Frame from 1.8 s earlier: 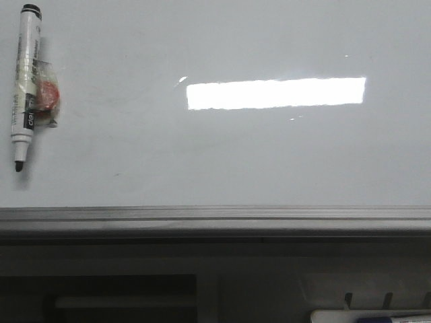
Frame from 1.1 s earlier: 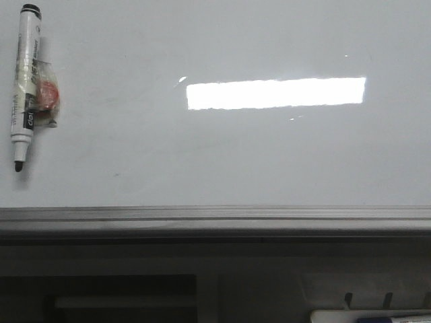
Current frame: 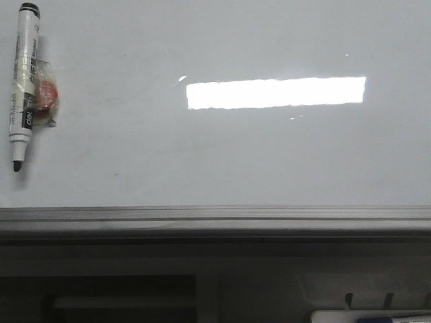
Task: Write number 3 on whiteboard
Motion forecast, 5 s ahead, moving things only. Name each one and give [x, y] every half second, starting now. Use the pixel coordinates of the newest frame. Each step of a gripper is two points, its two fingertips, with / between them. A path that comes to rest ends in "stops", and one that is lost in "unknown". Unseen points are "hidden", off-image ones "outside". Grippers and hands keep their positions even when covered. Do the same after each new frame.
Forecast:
white marker with taped red magnet: [27, 88] [27, 88] [27, 88] [27, 88] [27, 88] [29, 88] [39, 93] [57, 99] [73, 110] [89, 122] [98, 128]
left gripper: outside outside outside outside outside [43, 138]/[21, 133] [47, 149]/[33, 145] [51, 164]/[34, 152] [60, 172]/[46, 150] [70, 180]/[59, 149] [75, 185]/[66, 149]

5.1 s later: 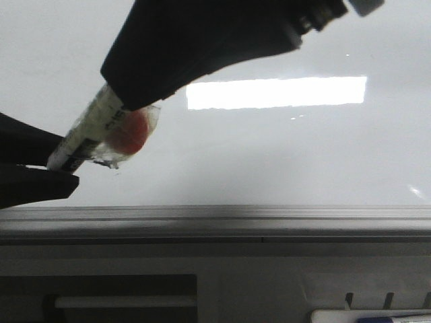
white marker with taped red magnet: [98, 127] [99, 129] [171, 0] [165, 6] [224, 24] [180, 61] [157, 102] [152, 105] [154, 75] [127, 73] [110, 65]
left gripper: [75, 186]/[66, 150] [81, 191]/[69, 112] [7, 48]/[0, 40] outside outside outside outside outside outside [106, 150]/[90, 95] [103, 138]/[86, 99]
right gripper: [117, 91]/[147, 92] [119, 94]/[148, 96] outside outside [244, 0]/[257, 0] [191, 32]/[209, 34] [163, 77]/[182, 76] [154, 84]/[175, 82] [164, 36]/[190, 36] [136, 30]/[166, 31] [121, 20]/[153, 21]

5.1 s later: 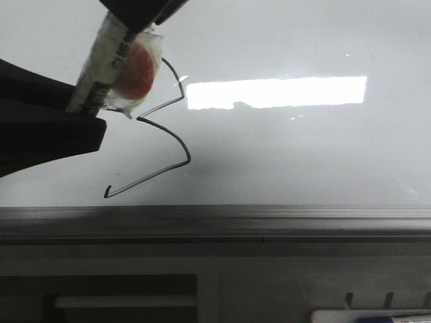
white marker with taped red magnet: [108, 62] [106, 54] [27, 62] [24, 96] [23, 110] stops
left gripper: [102, 134]/[84, 101] [100, 126]/[82, 95] [40, 116]/[21, 112] [37, 147]/[18, 142] [43, 141]/[18, 138] [41, 113]/[10, 110] outside outside outside outside outside
right gripper: [120, 17]/[152, 19] [96, 20]/[157, 10] outside outside outside outside outside outside outside outside outside

